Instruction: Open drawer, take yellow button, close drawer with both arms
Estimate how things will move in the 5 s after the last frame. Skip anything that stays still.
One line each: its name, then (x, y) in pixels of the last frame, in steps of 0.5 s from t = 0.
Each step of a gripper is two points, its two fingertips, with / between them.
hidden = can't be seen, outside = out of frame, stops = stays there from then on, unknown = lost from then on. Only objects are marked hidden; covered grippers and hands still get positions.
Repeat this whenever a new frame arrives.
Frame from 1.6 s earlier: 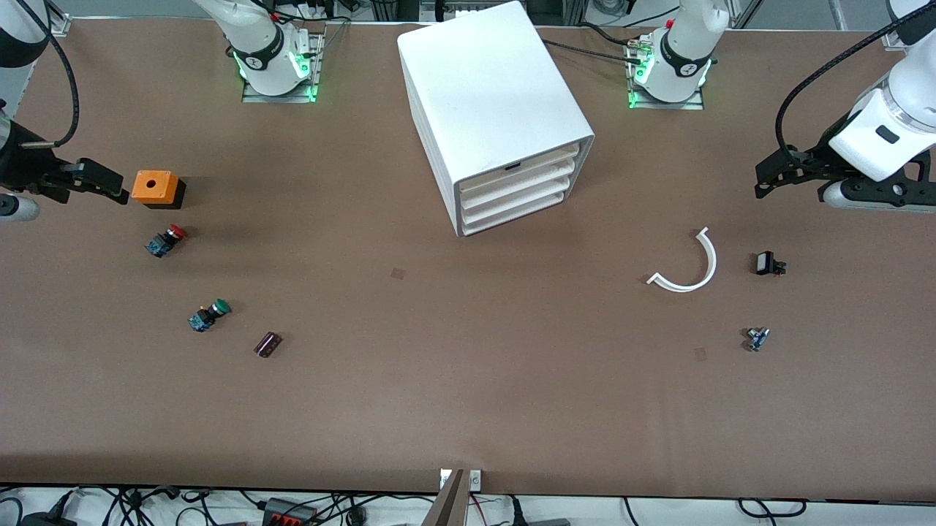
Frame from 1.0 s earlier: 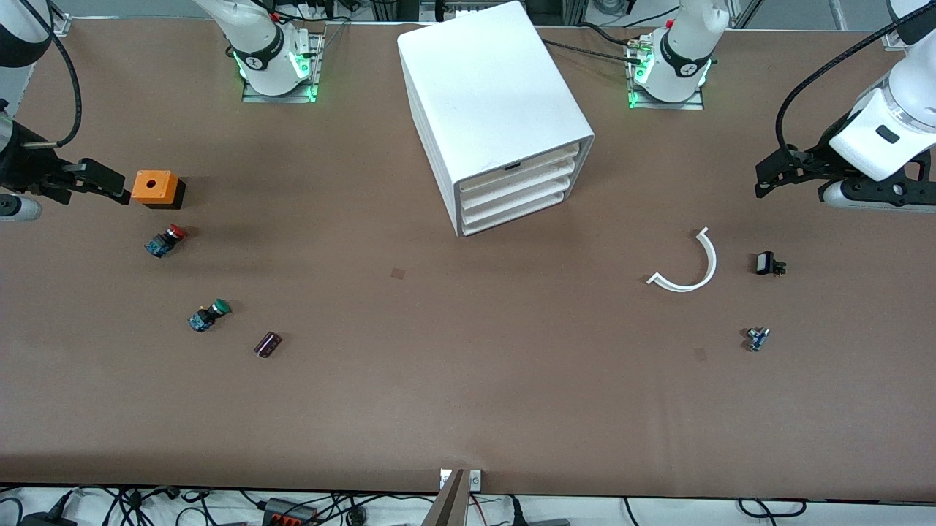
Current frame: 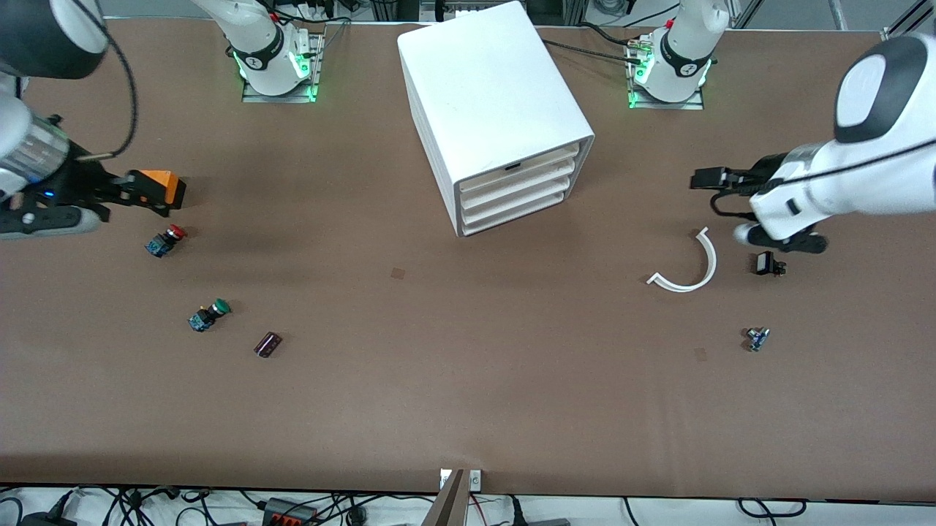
white top drawer: (519, 167) (519, 167) (519, 167) (519, 167) (519, 167) (522, 173) (529, 189) (534, 197) stops
robot's left gripper: (692, 183)/(737, 190) (607, 192)/(628, 210) (575, 181)/(577, 204) (555, 159)/(554, 177) (548, 158)/(547, 163) (550, 162)/(549, 166) (567, 207)/(567, 211) (579, 218)/(578, 231) (630, 212)/(641, 229) (675, 210)/(717, 220) (712, 227)/(763, 236)
robot's right gripper: (110, 217)/(165, 213) (202, 241)/(253, 228) (243, 253)/(293, 237) (254, 254)/(305, 236) (250, 255)/(301, 238) (250, 255)/(301, 239) (294, 270)/(342, 251) (375, 265)/(423, 247) (441, 252)/(488, 232) (498, 238)/(536, 223) (512, 233)/(547, 219)

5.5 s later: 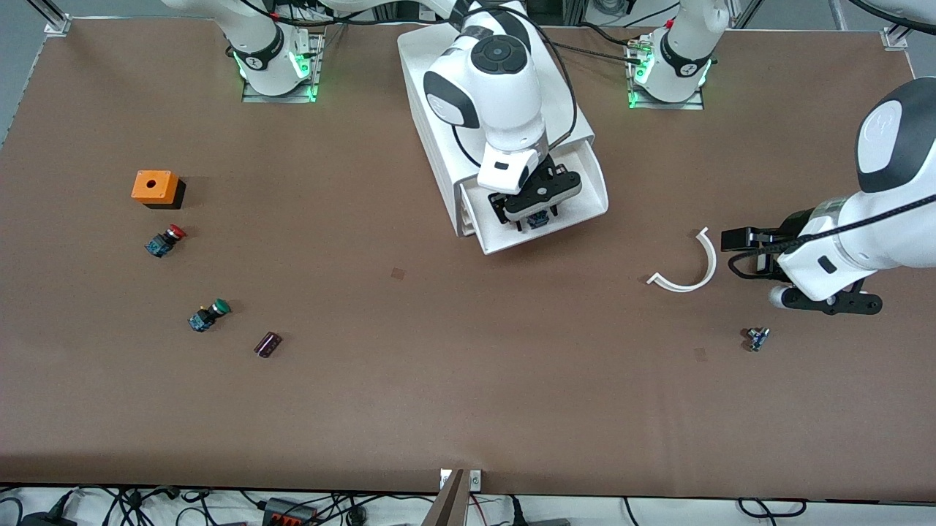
white top drawer: (534, 197) (534, 197) (534, 197) (534, 197) (534, 197) (534, 197) (534, 197) (527, 185) (521, 173) stops
yellow push button: (531, 207) (518, 217) (505, 226) (484, 237) (408, 261) (331, 284) (316, 274) (319, 275) (320, 280) stops
robot's left gripper: (724, 245)/(778, 249) (724, 249)/(777, 245) (722, 250)/(775, 244) (701, 257)/(752, 249) (617, 271)/(664, 263) (543, 262)/(586, 251) (527, 249)/(568, 236) (518, 217)/(559, 206) (509, 198)/(550, 187) (504, 188)/(545, 177) (509, 191)/(550, 180)
robot's right gripper: (519, 228)/(553, 214) (527, 224)/(548, 216) (528, 226)/(548, 219) (470, 254)/(493, 251) (357, 307)/(380, 305) (315, 302)/(335, 299) (305, 289)/(324, 286) (306, 287)/(324, 285) (310, 293)/(327, 290) (303, 299)/(325, 296) (252, 299)/(298, 295)

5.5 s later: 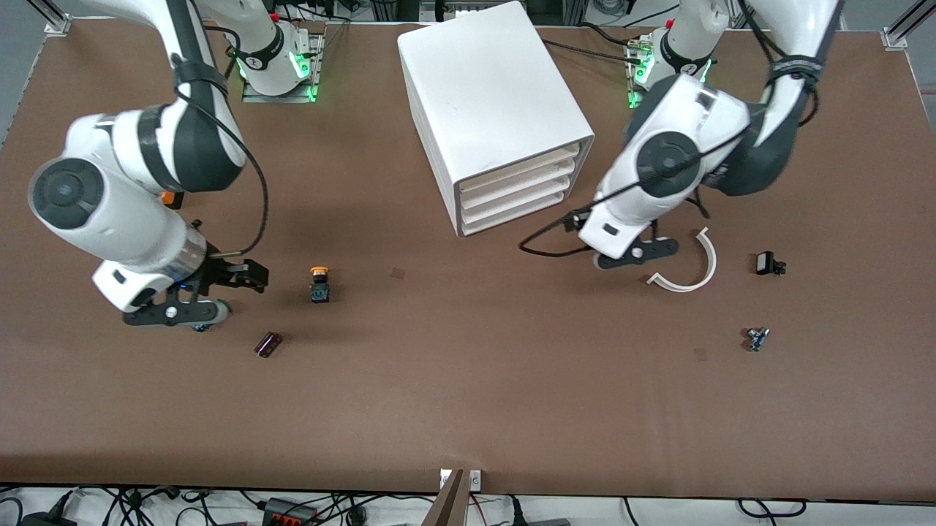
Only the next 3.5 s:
robot's left gripper: (577, 225)/(623, 214) (641, 232)/(692, 224) (701, 230)/(759, 231) (777, 191)/(838, 195) (775, 187)/(836, 194) (814, 182)/(876, 185) (807, 182)/(869, 186) (804, 176)/(865, 180)
robot's right gripper: (208, 291)/(259, 288) (155, 283)/(209, 284) (85, 267)/(137, 273) (25, 242)/(79, 248) (33, 230)/(94, 232) (38, 218)/(98, 221) (46, 207)/(105, 210) (48, 207)/(106, 209)

